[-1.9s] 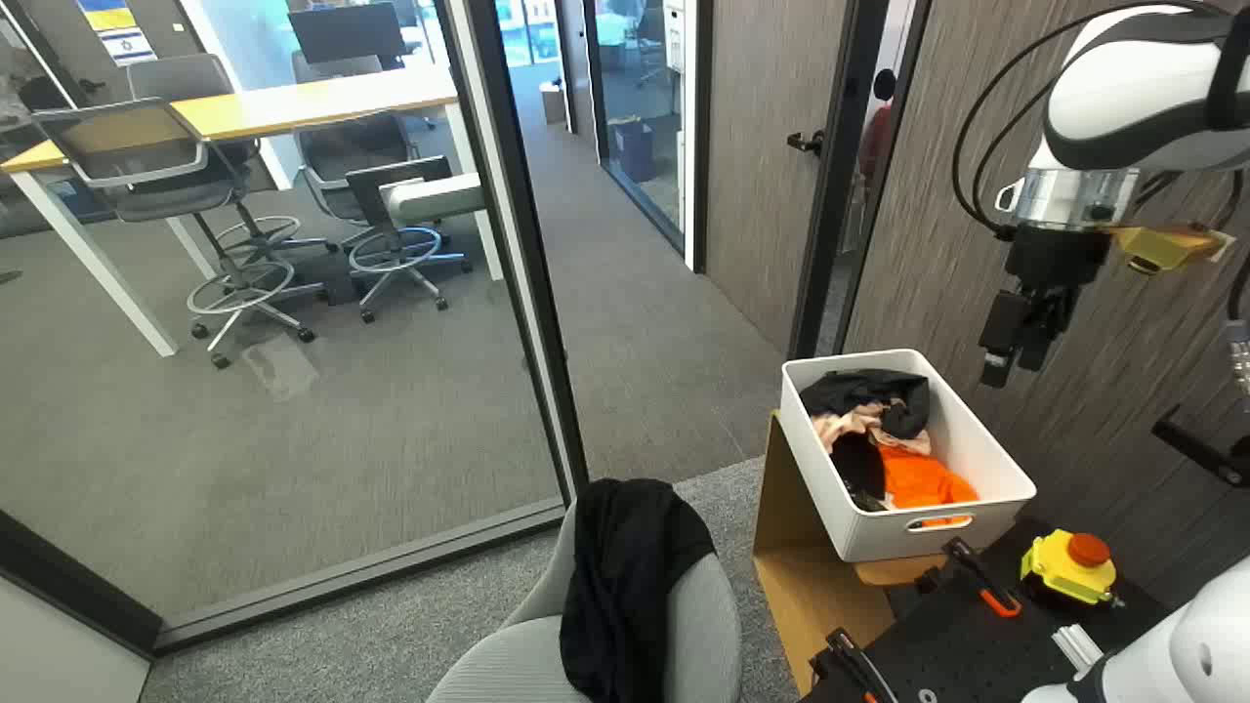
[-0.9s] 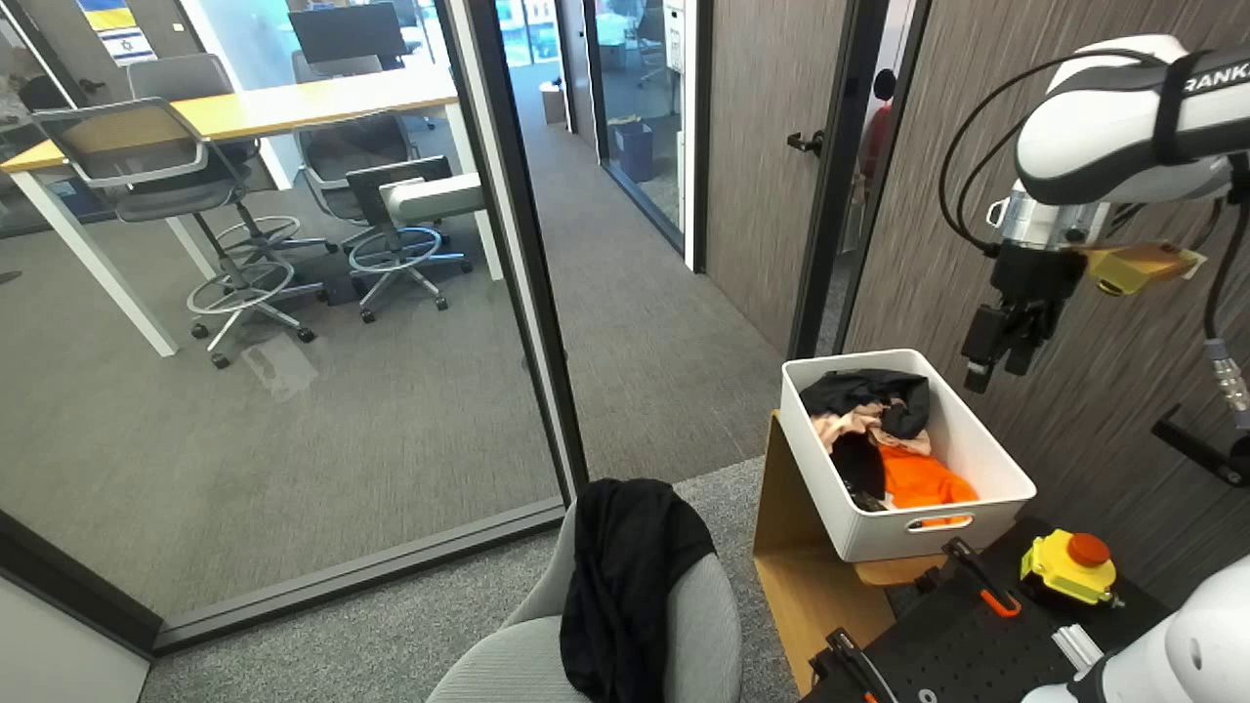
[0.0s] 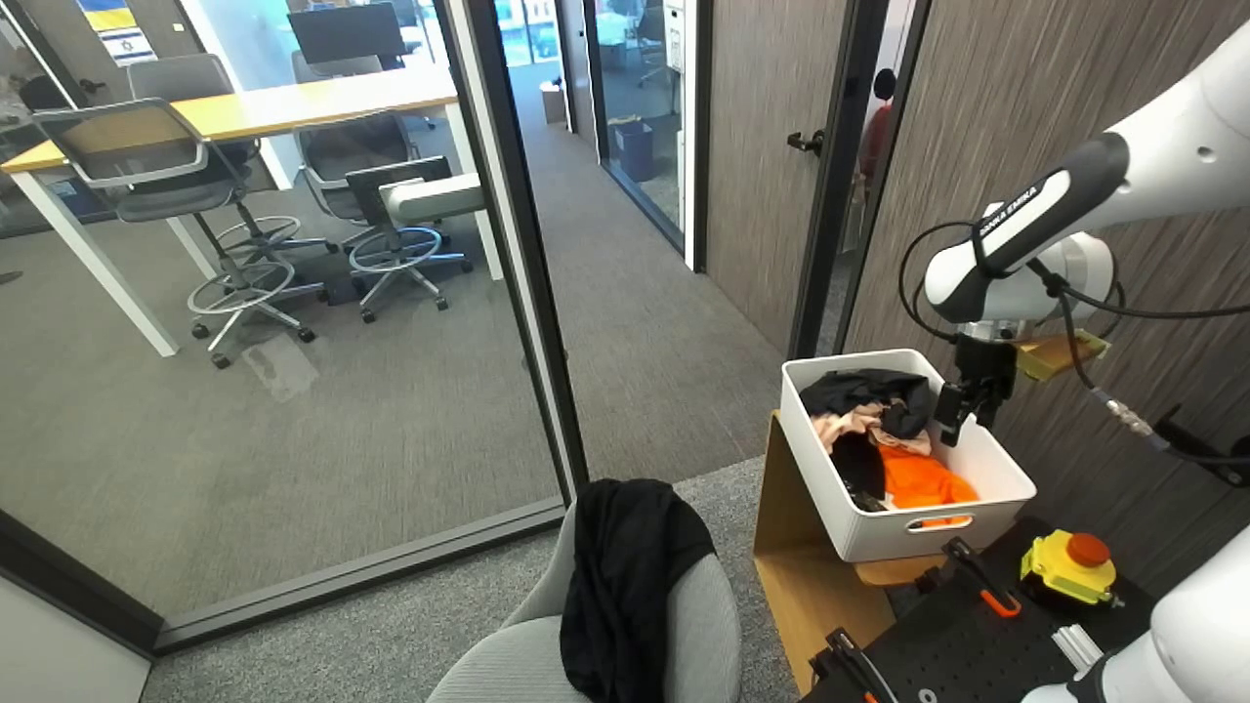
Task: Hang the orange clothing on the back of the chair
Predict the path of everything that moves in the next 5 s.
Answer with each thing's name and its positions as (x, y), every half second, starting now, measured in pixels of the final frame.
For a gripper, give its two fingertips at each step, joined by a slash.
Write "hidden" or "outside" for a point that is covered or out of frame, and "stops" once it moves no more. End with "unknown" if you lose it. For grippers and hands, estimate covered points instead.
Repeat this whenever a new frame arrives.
orange clothing: (926, 484) (926, 484) (926, 484) (926, 485) (926, 488) (926, 490) (925, 490) (918, 485) (901, 457) (882, 429) (820, 388)
gripper: (983, 427)/(951, 445) (963, 455)/(935, 471) (951, 476)/(925, 493) (948, 485)/(921, 504) (944, 486)/(918, 505) (938, 490)/(920, 503) (928, 496)/(925, 498) (919, 498)/(917, 499) (895, 460)/(894, 462) (869, 406)/(869, 408) (815, 362)/(816, 365)

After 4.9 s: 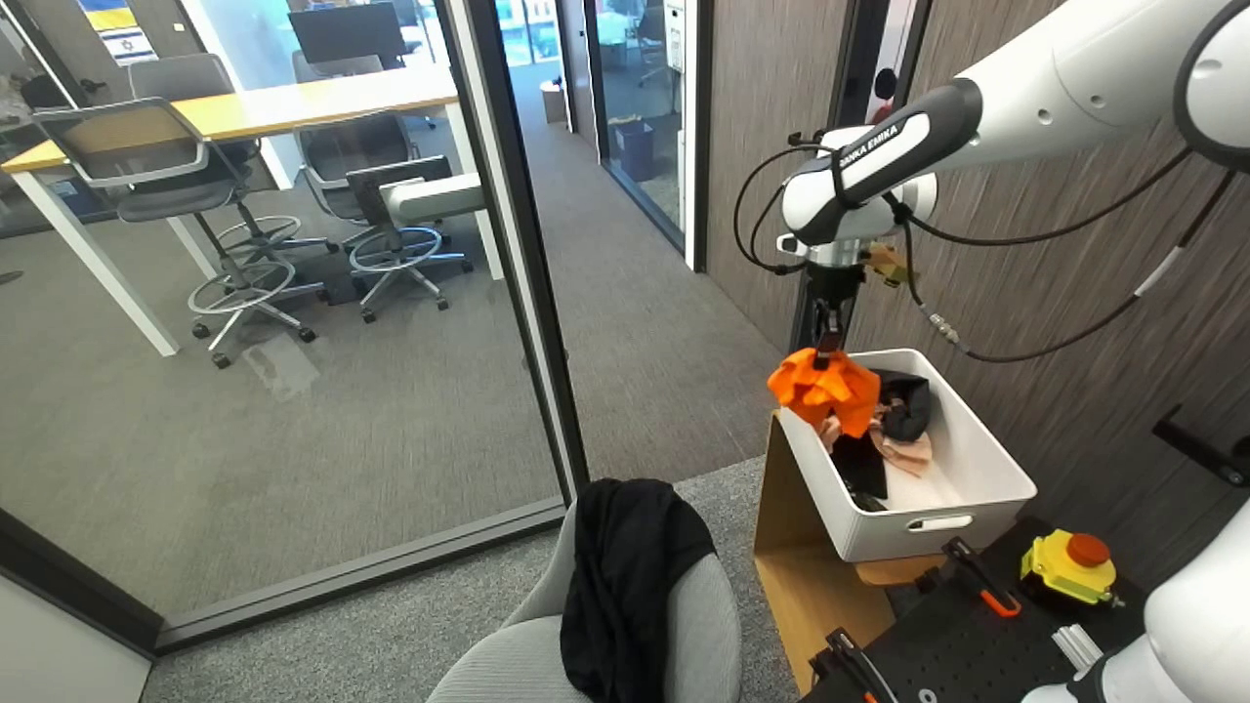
orange clothing: (826, 389) (782, 387) (765, 426) (735, 464) (714, 497) (711, 524) (702, 534) (694, 536) (689, 543) stops
gripper: (821, 367)/(822, 369) (792, 359)/(795, 362) (774, 382)/(779, 385) (745, 428)/(751, 430) (719, 447)/(725, 450) (725, 489)/(730, 490) (713, 492)/(719, 494) (710, 497)/(715, 498) (703, 520)/(708, 521) (694, 531)/(699, 532) (694, 527)/(712, 531)

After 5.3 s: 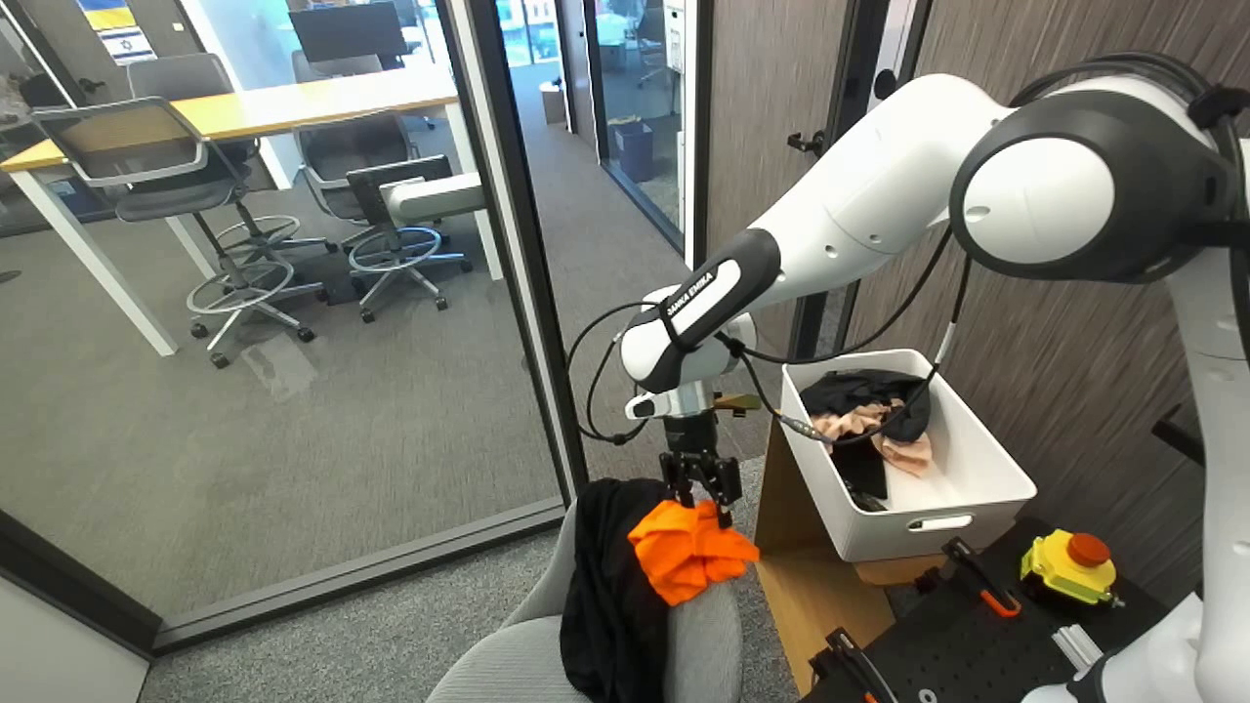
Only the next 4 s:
gripper: (692, 518)/(725, 527) (708, 492)/(742, 506) (754, 437)/(775, 458) (826, 385)/(835, 411) (935, 371)/(925, 401) (971, 381)/(930, 405) (976, 402)/(911, 415) (1001, 414)/(927, 421) (1005, 416)/(930, 421)

